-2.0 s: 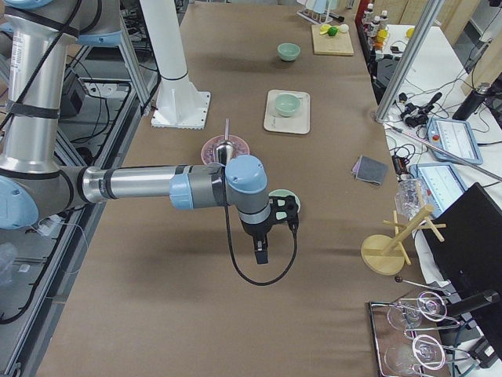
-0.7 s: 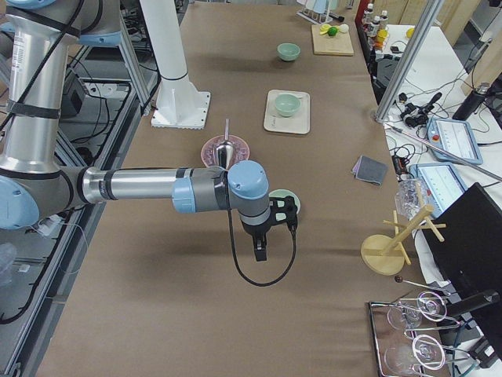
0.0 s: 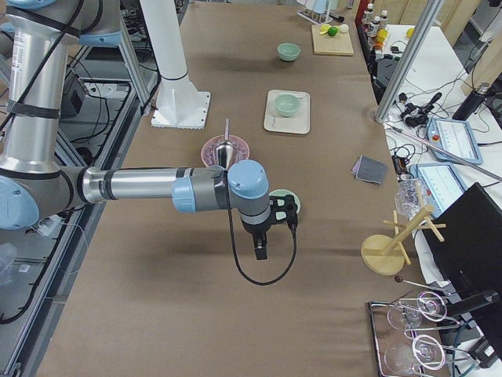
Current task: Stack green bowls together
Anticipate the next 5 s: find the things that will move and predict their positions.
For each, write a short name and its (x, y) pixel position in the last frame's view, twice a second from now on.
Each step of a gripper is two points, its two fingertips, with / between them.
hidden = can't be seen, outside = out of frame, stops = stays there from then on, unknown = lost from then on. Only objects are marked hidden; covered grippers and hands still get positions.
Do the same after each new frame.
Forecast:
green bowl: (282, 206) (282, 206) (282, 206) (282, 206) (282, 206) (282, 206) (282, 206) (282, 206) (289, 182) (299, 148) (305, 117)
robot's left gripper: outside outside outside outside/(277, 2) (279, 4)/(279, 8) (280, 6)/(280, 10) (280, 6)/(280, 10) (280, 6)/(280, 10) (279, 9)/(279, 13) (281, 16)/(281, 22) (286, 32)/(287, 38)
robot's right gripper: (261, 227)/(263, 254) (261, 226)/(263, 253) (263, 219)/(266, 246) (278, 196)/(280, 220) (289, 200)/(292, 220) (289, 205)/(290, 224) (285, 210)/(286, 227) (282, 217)/(282, 227) (285, 212)/(285, 213) (303, 164)/(303, 165) (300, 124)/(299, 125)

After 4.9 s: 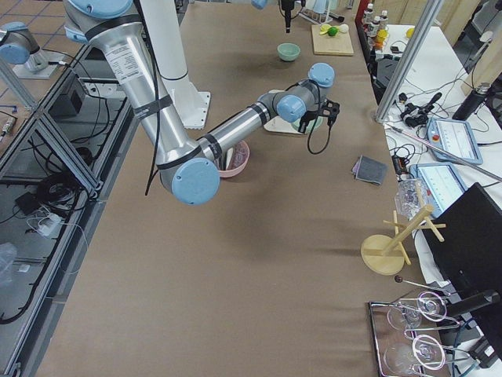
green bowl: (307, 121) (300, 99) (294, 95) (290, 94) (289, 97) stops
green bowl: (289, 52) (289, 52) (289, 52) (291, 53) (295, 55) (299, 56) (296, 71) (294, 79) (291, 87) (289, 94) (289, 96)
robot's left gripper: (285, 29)/(286, 35) (287, 41)/(288, 47) (287, 46)/(287, 50) (286, 50)/(286, 50) (288, 50)/(288, 50) (293, 52)/(293, 52) (289, 66)/(289, 66) (290, 75)/(290, 75) (287, 85)/(287, 85) (285, 89)/(285, 89) (288, 91)/(289, 93)
robot's right gripper: (301, 130)/(301, 131) (293, 108)/(292, 109) (286, 101)/(286, 102) (285, 101)/(285, 102) (284, 104)/(284, 105) (281, 106)/(281, 108) (288, 100)/(283, 110) (297, 101)/(290, 118) (302, 115)/(295, 134) (303, 126)/(297, 145) (302, 126)/(297, 145)

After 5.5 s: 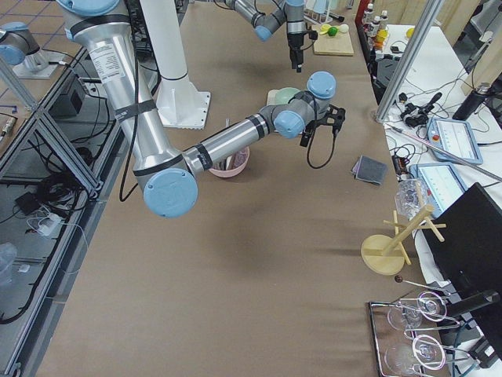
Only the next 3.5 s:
robot's left gripper: (292, 72)/(297, 75) (288, 39)/(288, 43) (282, 16)/(279, 23) outside/(274, 6) stops
robot's right gripper: (310, 125)/(304, 144) (320, 159)/(320, 181) (302, 208)/(307, 234) (294, 221)/(299, 247) (291, 222)/(296, 248) (285, 219)/(290, 245) (283, 214)/(288, 240) (284, 211)/(289, 238)

